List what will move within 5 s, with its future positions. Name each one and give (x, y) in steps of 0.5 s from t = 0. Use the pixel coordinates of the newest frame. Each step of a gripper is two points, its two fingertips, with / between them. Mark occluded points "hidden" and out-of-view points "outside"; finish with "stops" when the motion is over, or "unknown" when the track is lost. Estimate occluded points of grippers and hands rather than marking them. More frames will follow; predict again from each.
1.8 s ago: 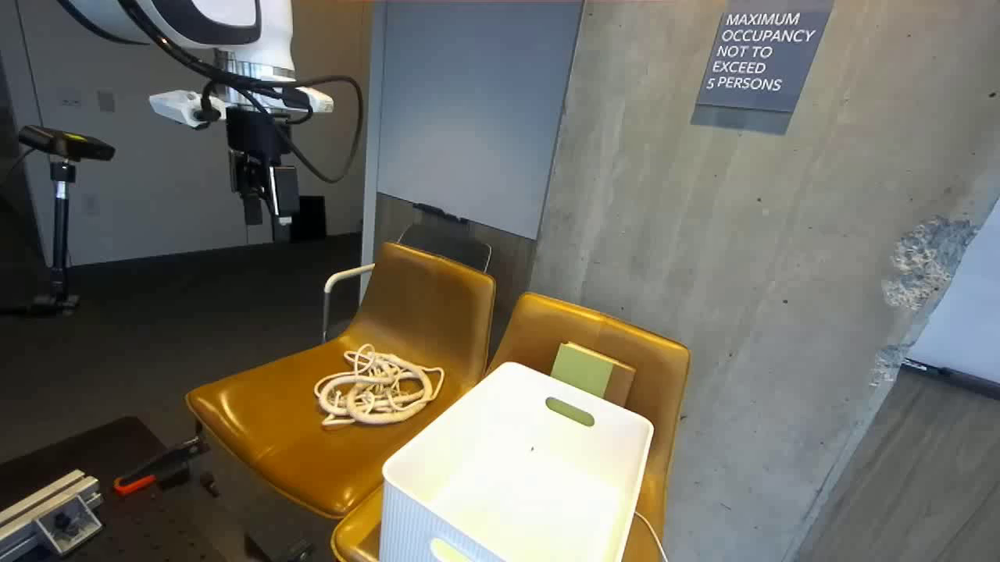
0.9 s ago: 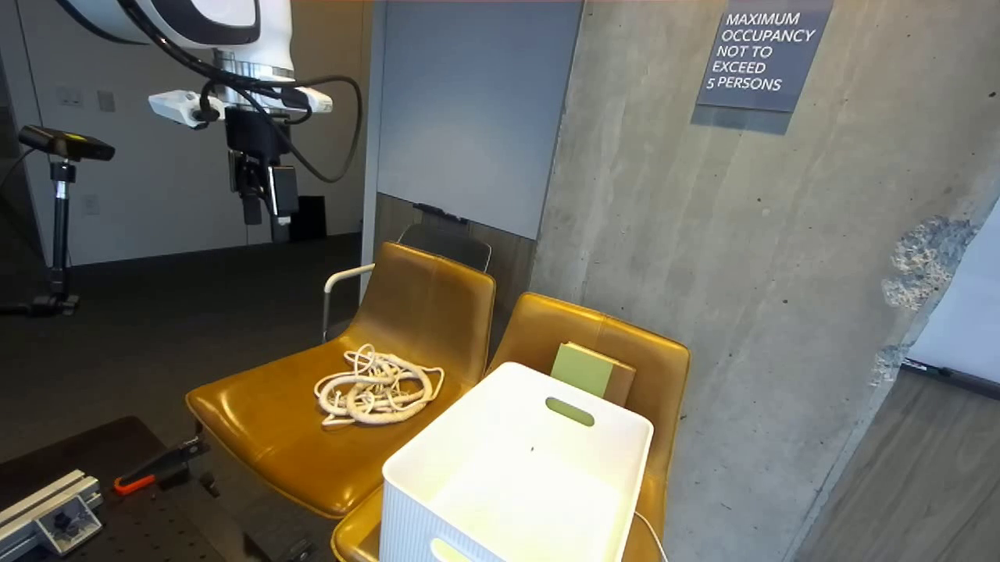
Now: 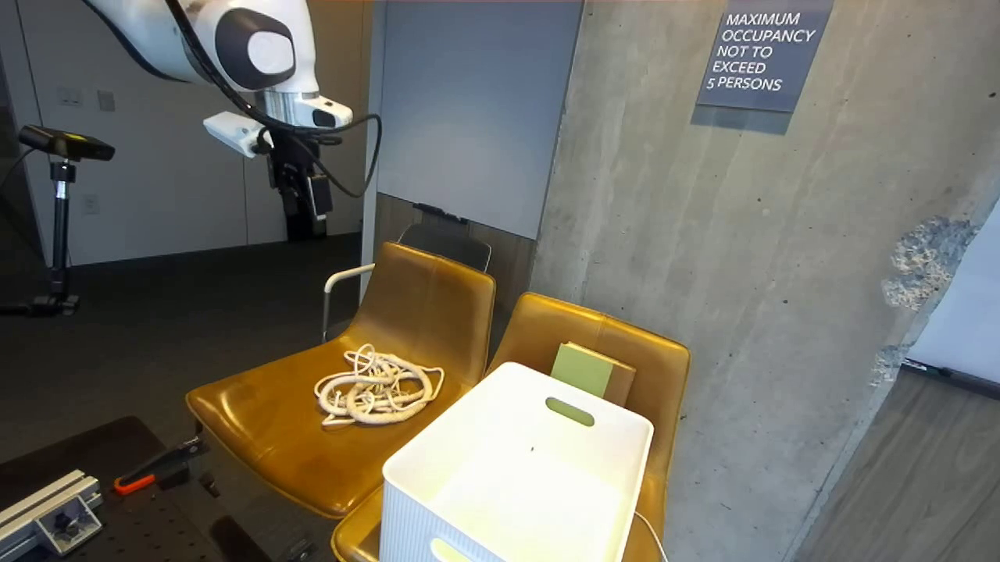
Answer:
thick white rope: (380, 392) (380, 392) (380, 392) (380, 392) (380, 393) (380, 393) (381, 392) (385, 385) (401, 345) (447, 301) (505, 261)
gripper: (321, 231)/(296, 215) (353, 275)/(325, 262) (388, 317)/(360, 308) (382, 357)/(353, 347) (384, 376)/(356, 367) (385, 394)/(357, 385) (376, 394)/(359, 390) (388, 375)/(385, 374) (423, 306)/(420, 305) (476, 232)/(472, 232) (552, 167)/(548, 167)

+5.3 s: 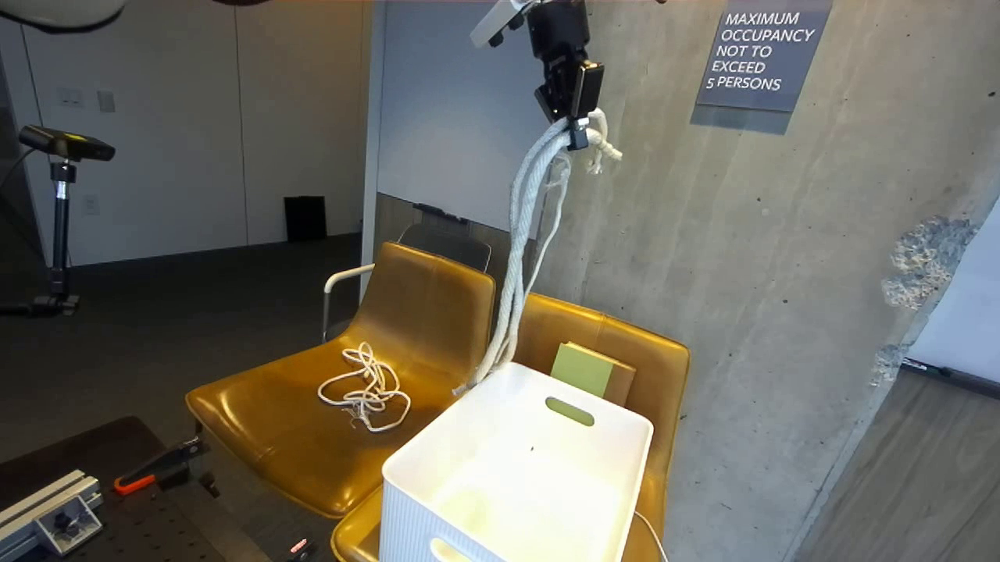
thick white rope: (534, 239) (546, 264) (558, 290) (553, 345) (537, 418) (528, 475) (529, 494) stops
gripper: (582, 148)/(578, 149) (629, 110)/(624, 111) (624, 167)/(619, 167) (598, 255)/(594, 254) (578, 348)/(573, 346) (568, 453)/(562, 449) (596, 418)/(569, 399) (544, 313)/(513, 291) (447, 279)/(419, 259) (389, 287)/(360, 271) (379, 322)/(348, 311)

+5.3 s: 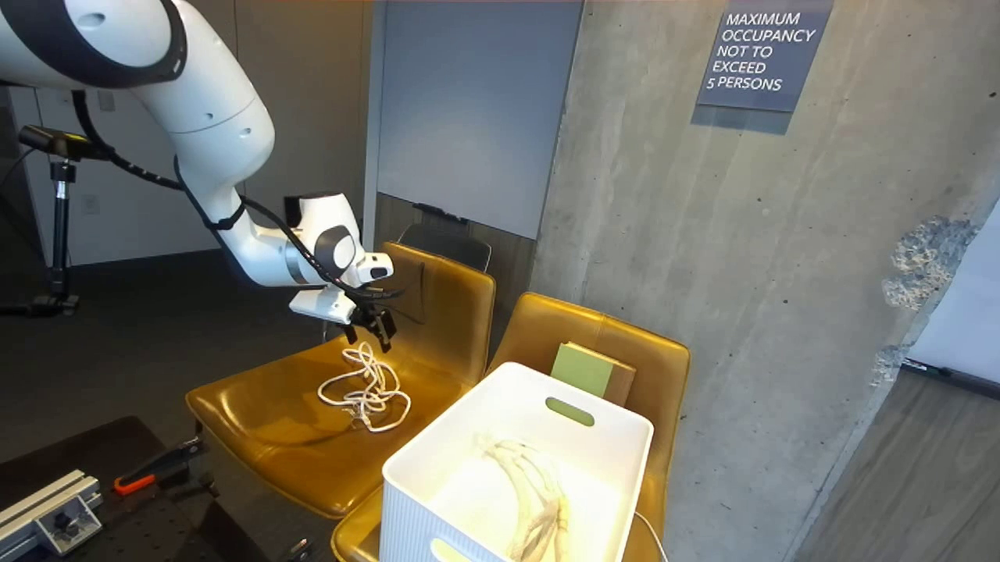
thin white cord: (366, 389) (366, 390) (366, 394) (366, 397) (367, 397) (393, 383) (434, 368) (422, 384) (409, 400) stops
gripper: (387, 347)/(356, 340) (406, 379)/(376, 374) (401, 405)/(372, 400) (399, 406)/(385, 405) (396, 392)/(396, 392) (448, 335)/(448, 335) (523, 293)/(523, 293) (594, 256)/(594, 256) (624, 258)/(624, 258) (522, 307)/(511, 301) (443, 308)/(419, 294)

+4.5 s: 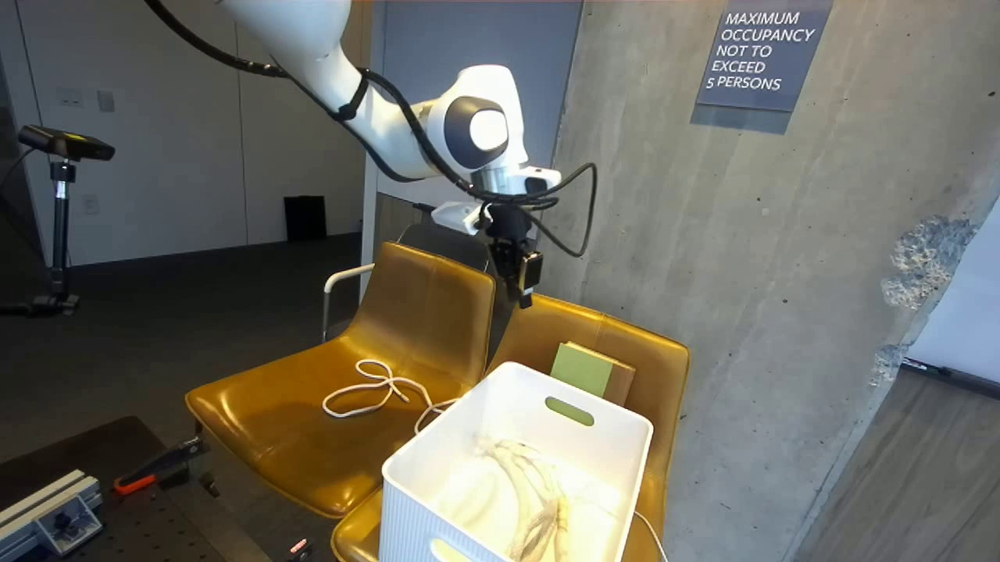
gripper: (529, 306)/(519, 301) (448, 308)/(425, 295) (376, 321)/(350, 308) (372, 339)/(346, 330) (388, 361)/(362, 357) (425, 376)/(399, 375) (427, 388)/(402, 387) (433, 395)/(408, 395) (436, 400)/(423, 400) (429, 402)/(428, 402) (425, 360)/(425, 360)

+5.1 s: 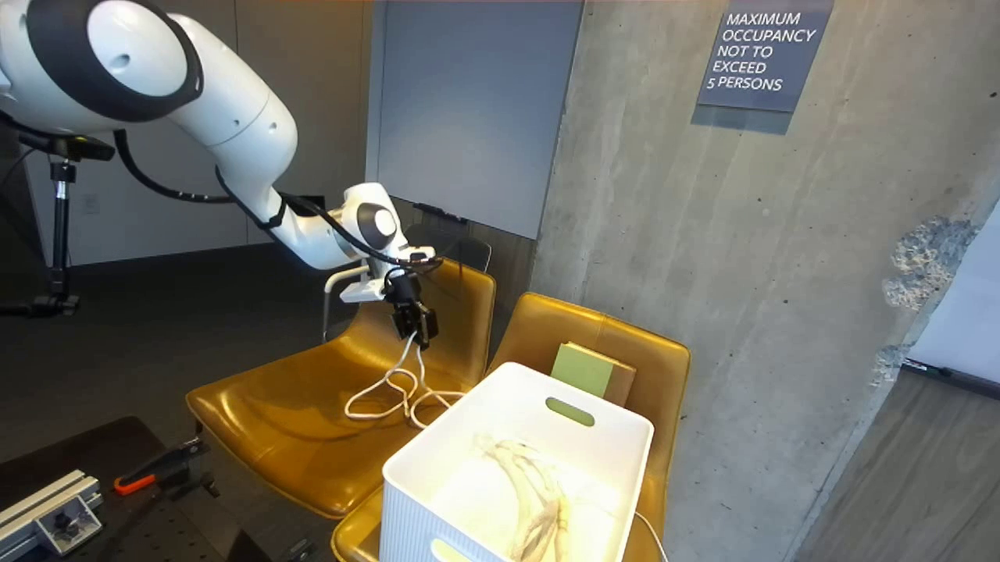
thin white cord: (414, 395) (445, 355) (497, 311) (556, 273) (598, 248) (586, 290) (569, 353) (555, 390) (541, 411) (534, 429) (528, 448)
gripper: (428, 349)/(428, 349) (478, 269)/(478, 269) (557, 186)/(557, 186) (649, 89)/(649, 89) (729, 33)/(729, 33) (713, 95)/(713, 95) (664, 224)/(664, 224) (644, 291)/(644, 291) (609, 336)/(609, 336) (589, 379)/(588, 379) (603, 389)/(576, 386)

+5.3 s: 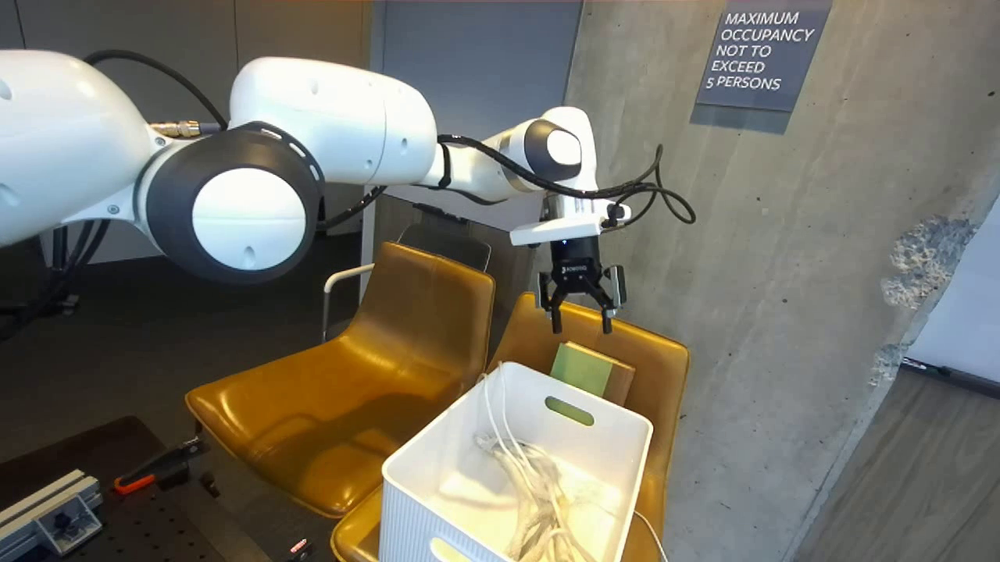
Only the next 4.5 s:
gripper: (607, 334)/(562, 334) (541, 281)/(496, 286) (489, 276)/(447, 283) (484, 312)/(443, 320) (492, 346)/(452, 355) (499, 355)/(458, 364) (502, 354)/(462, 363) (505, 356)/(464, 366) (508, 363)/(467, 372) (508, 365)/(468, 374)

